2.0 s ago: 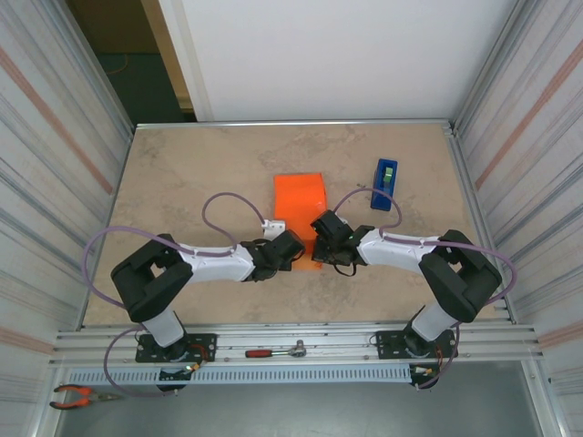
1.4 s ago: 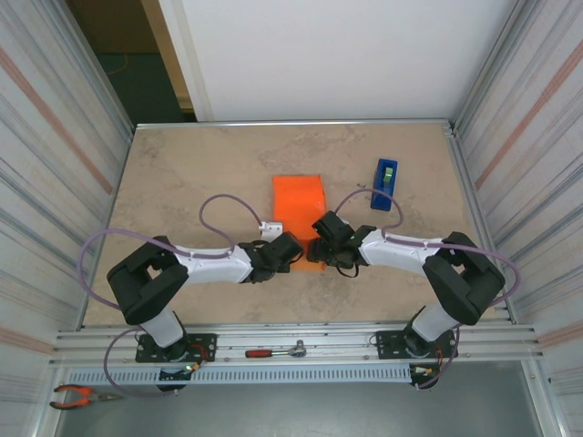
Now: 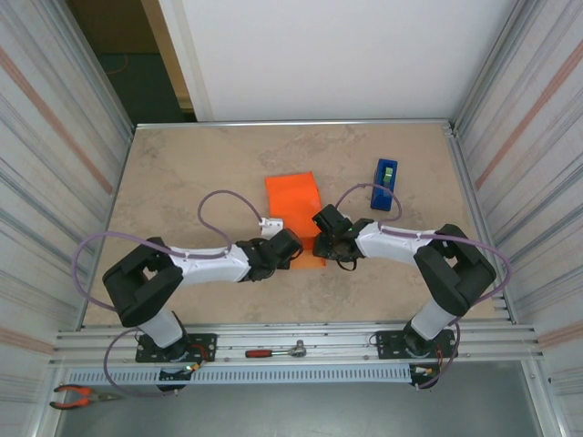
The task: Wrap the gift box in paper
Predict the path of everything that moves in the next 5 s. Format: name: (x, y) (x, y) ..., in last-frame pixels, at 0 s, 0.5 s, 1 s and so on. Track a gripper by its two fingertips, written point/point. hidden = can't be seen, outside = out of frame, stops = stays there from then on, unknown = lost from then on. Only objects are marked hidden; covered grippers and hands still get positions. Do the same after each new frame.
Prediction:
robot's left gripper: (268, 248)/(283, 249) (269, 249)/(283, 250) (269, 249)/(283, 250) (258, 247)/(282, 247) (260, 253)/(277, 252) (261, 252)/(278, 251) (264, 249)/(284, 249) (269, 247)/(284, 247) (267, 248)/(282, 248) (259, 254)/(274, 253) (272, 257)/(273, 257)
robot's right gripper: (320, 249)/(334, 251) (316, 250)/(336, 254) (322, 250)/(325, 251) (323, 251)/(323, 251) (316, 253)/(327, 254) (310, 247)/(330, 250) (310, 245)/(327, 248) (310, 248)/(327, 250) (317, 250)/(317, 250) stops

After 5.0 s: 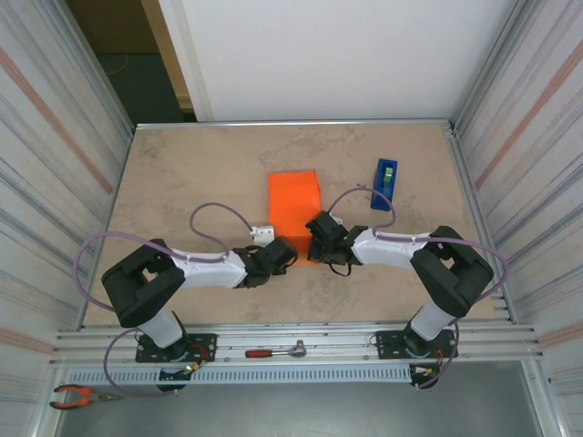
robot's left gripper: (272, 257)/(272, 257) (273, 259)/(274, 259) (266, 250)/(286, 252) (274, 221)/(294, 233) (282, 227)/(297, 245) (286, 225)/(297, 243) (285, 223)/(297, 240) (285, 223)/(299, 237) (269, 215)/(291, 227) (273, 225)/(295, 235) (278, 231)/(299, 241)
robot's right gripper: (318, 251)/(318, 251) (322, 254)/(322, 254) (329, 250)/(330, 250) (324, 247)/(343, 250) (336, 249)/(354, 255) (332, 252)/(350, 258) (328, 256)/(343, 260) (328, 255)/(343, 260) (329, 253)/(345, 258) stops

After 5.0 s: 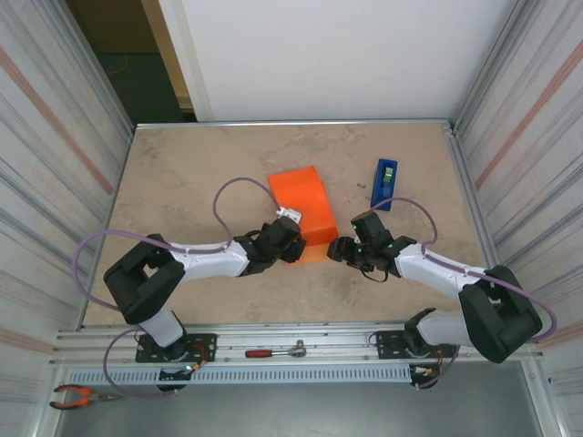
robot's left gripper: (277, 231)/(299, 241) (273, 230)/(294, 239) (273, 231)/(294, 241) (274, 231)/(294, 241) (274, 231)/(294, 242) (276, 233)/(296, 243) (278, 230)/(298, 241) (272, 203)/(294, 212) (288, 202)/(301, 213) (286, 209)/(299, 220) (285, 205)/(302, 222)
robot's right gripper: (332, 251)/(348, 257) (332, 252)/(347, 258) (332, 249)/(336, 251) (330, 247)/(330, 247) (324, 242)/(324, 242) (312, 243)/(319, 246) (323, 232)/(333, 239) (345, 248)/(349, 251) (348, 253)/(348, 253) (337, 247)/(337, 247) (337, 242)/(348, 246)

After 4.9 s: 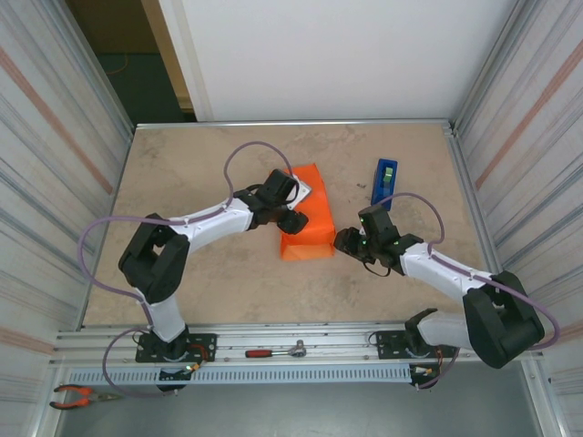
robot's left gripper: (284, 206)/(301, 220) (290, 207)/(304, 228) (286, 213)/(297, 232) (289, 213)/(299, 231) stops
robot's right gripper: (337, 241)/(347, 246) (336, 241)/(349, 247) (333, 242)/(346, 248) (331, 246)/(343, 252) (333, 243)/(333, 243) (326, 237)/(326, 237) (317, 235)/(317, 235) (305, 239)/(312, 242) (328, 225)/(335, 230) (340, 240)/(340, 240) (322, 238)/(322, 238)

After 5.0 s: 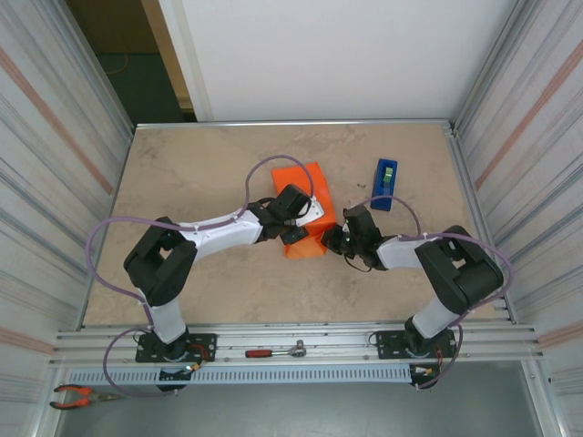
robot's left gripper: (293, 214)/(301, 231) (295, 217)/(305, 234) (276, 197)/(294, 210) (261, 211)/(281, 217) (260, 218)/(281, 223) (260, 221)/(281, 225) (253, 236)/(274, 235) (249, 242)/(268, 238) (262, 249)/(278, 247) (270, 253)/(285, 253) (272, 252)/(284, 252)
robot's right gripper: (323, 237)/(323, 237) (318, 242)/(318, 242) (318, 250)/(318, 250) (331, 245)/(331, 245) (326, 244)/(326, 244) (322, 243)/(322, 243) (318, 245)/(318, 245) (317, 247)/(317, 247) stops

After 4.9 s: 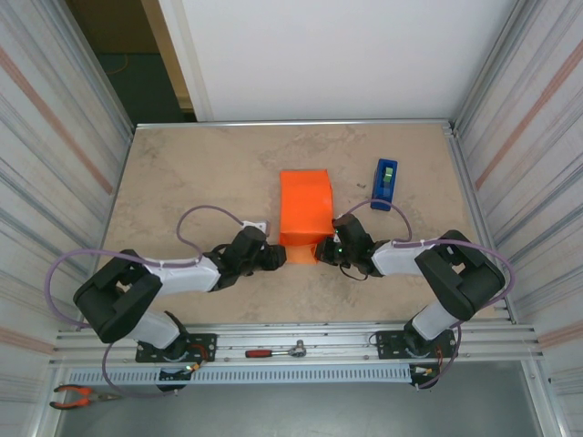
robot's left gripper: (272, 252)/(284, 252) (275, 253)/(283, 253) (276, 250)/(285, 250) (275, 250)/(282, 250) (279, 251)/(279, 251) (289, 245)/(289, 245) (294, 241)/(297, 240) (282, 229)/(294, 228) (269, 246)/(270, 246) (284, 249)/(284, 249) (291, 247)/(291, 247)

